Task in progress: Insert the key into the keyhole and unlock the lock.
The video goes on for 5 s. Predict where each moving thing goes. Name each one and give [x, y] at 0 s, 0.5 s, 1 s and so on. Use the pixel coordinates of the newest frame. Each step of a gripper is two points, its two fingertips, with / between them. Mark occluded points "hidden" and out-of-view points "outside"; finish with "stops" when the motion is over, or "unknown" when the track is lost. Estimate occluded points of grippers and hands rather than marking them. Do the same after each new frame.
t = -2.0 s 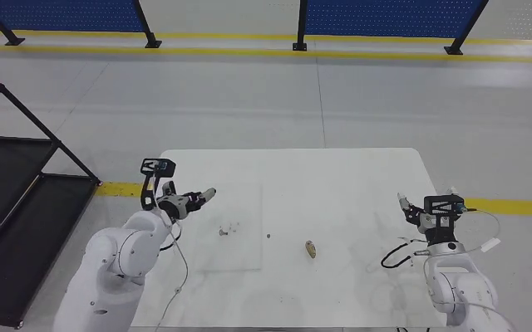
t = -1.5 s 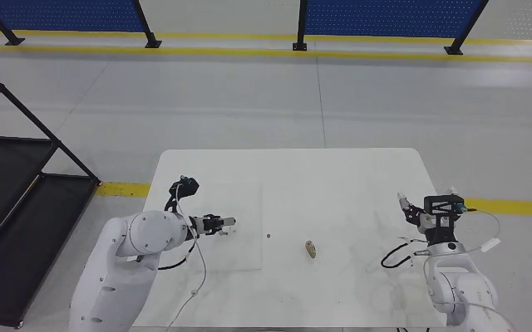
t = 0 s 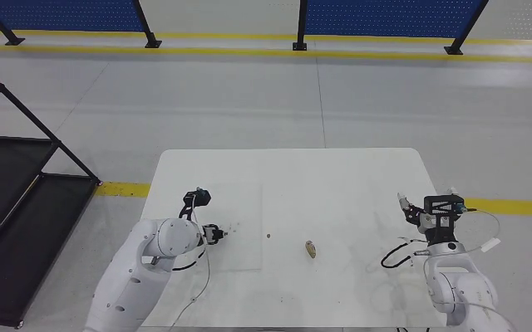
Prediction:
small silver key: [224, 233] [224, 231] [225, 229] [220, 227] [207, 225] [200, 222] stops
robot's left gripper: [215, 234]/[228, 233] [219, 233]/[227, 233] [222, 230]/[223, 230] [228, 229]/[228, 229] [201, 224]/[201, 224] stops
robot's right gripper: [395, 194]/[452, 191] [395, 194]/[452, 191] [395, 194]/[452, 191] [395, 194]/[452, 191] [395, 194]/[452, 191] [395, 194]/[452, 191] [374, 196]/[429, 183] [327, 222]/[373, 193] [306, 252]/[343, 217] [304, 248]/[339, 217] [302, 253]/[336, 221]

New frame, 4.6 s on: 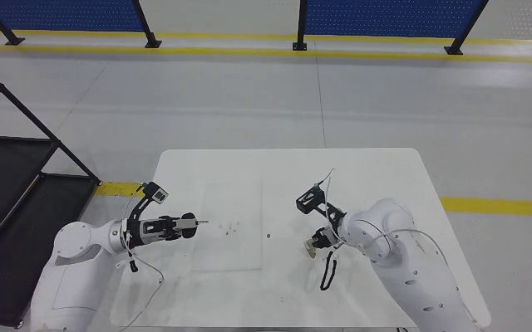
small silver key: [200, 222] [200, 222] [200, 222] [200, 222] [200, 222] [200, 222] [200, 222] [200, 222] [200, 222] [205, 224] [211, 227]
brass padlock: [310, 249] [310, 249] hidden [308, 249] [306, 245] [304, 229] [304, 226] [306, 221] stops
robot's right gripper: [304, 248]/[339, 217] [301, 256]/[334, 224] [294, 264]/[324, 230] [302, 260]/[319, 243] [310, 252]/[310, 252] [300, 231]/[301, 231] [302, 228]/[302, 228] [302, 223]/[302, 223] [305, 218]/[305, 218] stops

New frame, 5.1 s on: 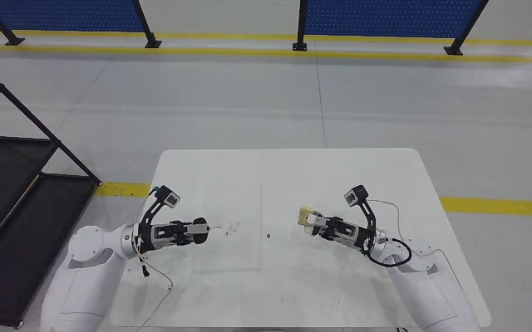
small silver key: [212, 227] [230, 228] [244, 229] [245, 229] [247, 230] [253, 233] [260, 233] [266, 231] [267, 230] [264, 228] [257, 225]
brass padlock: [308, 217] [308, 217] [308, 218] [298, 224] [286, 231] stops
robot's left gripper: [210, 227]/[210, 227] [233, 235]/[233, 235] [244, 229]/[244, 229] [244, 229]/[244, 229] [244, 229]/[244, 229] [249, 234]/[249, 234] [260, 232]/[259, 232] [264, 230]/[264, 230] [266, 229]/[266, 229] [267, 230]/[267, 230] [253, 224]/[253, 224]
robot's right gripper: [306, 219]/[305, 219] [306, 219]/[305, 219] [306, 219]/[305, 219] [291, 232]/[291, 232] [282, 233]/[282, 233] stops

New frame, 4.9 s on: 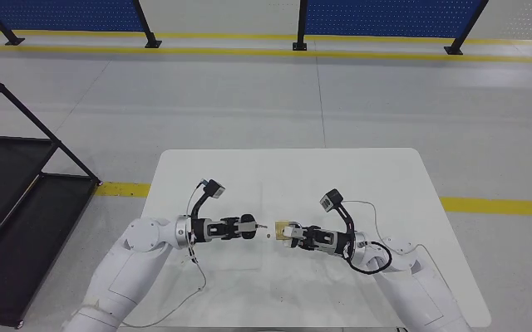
small silver key: [259, 226] [250, 219] [249, 210] [255, 207] [257, 207] [255, 216] [255, 224] [251, 235] [252, 242] [254, 245] [257, 245]
robot's left gripper: [258, 225]/[258, 225] [251, 222]/[251, 222] [249, 207]/[249, 207] [254, 209]/[254, 210] [256, 207]/[257, 208] [256, 220]/[256, 220] [256, 224]/[256, 224] [250, 237]/[250, 237] [249, 241]/[249, 241] [251, 249]/[251, 249] [255, 249]/[255, 249]

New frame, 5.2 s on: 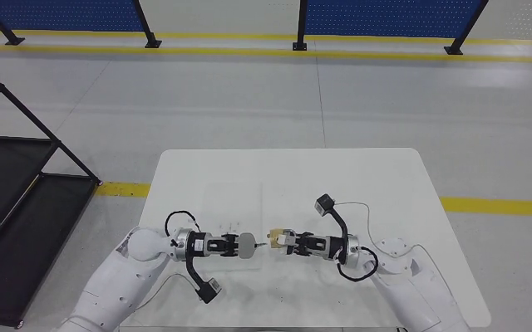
robot's left gripper: [257, 246]/[257, 246] [259, 244]/[259, 244] [260, 244]/[260, 244] [261, 245]/[261, 245] [261, 243]/[261, 243] [263, 246]/[263, 246] [263, 246]/[264, 246] [266, 247]/[266, 247] [268, 247]/[268, 247] [254, 240]/[257, 242] [253, 228]/[244, 270]

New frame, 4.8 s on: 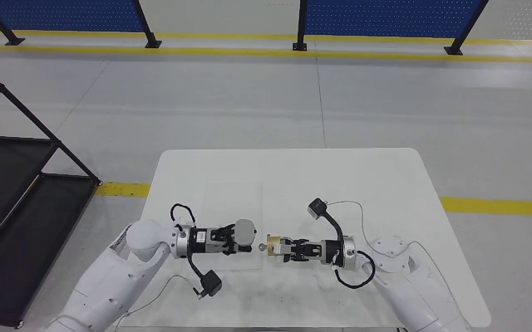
small silver key: [266, 247] [266, 247] [266, 247] [266, 247] [266, 247] [266, 247] [267, 244] [269, 240] stops
robot's left gripper: [254, 231]/[250, 250] [250, 223]/[243, 270] [242, 198]/[247, 259] [250, 206]/[248, 262] [253, 213]/[252, 255] [253, 227]/[249, 248] [255, 229]/[252, 249] [261, 229]/[253, 249] [267, 230]/[263, 239] [268, 233]/[267, 237] [270, 236]/[270, 236]

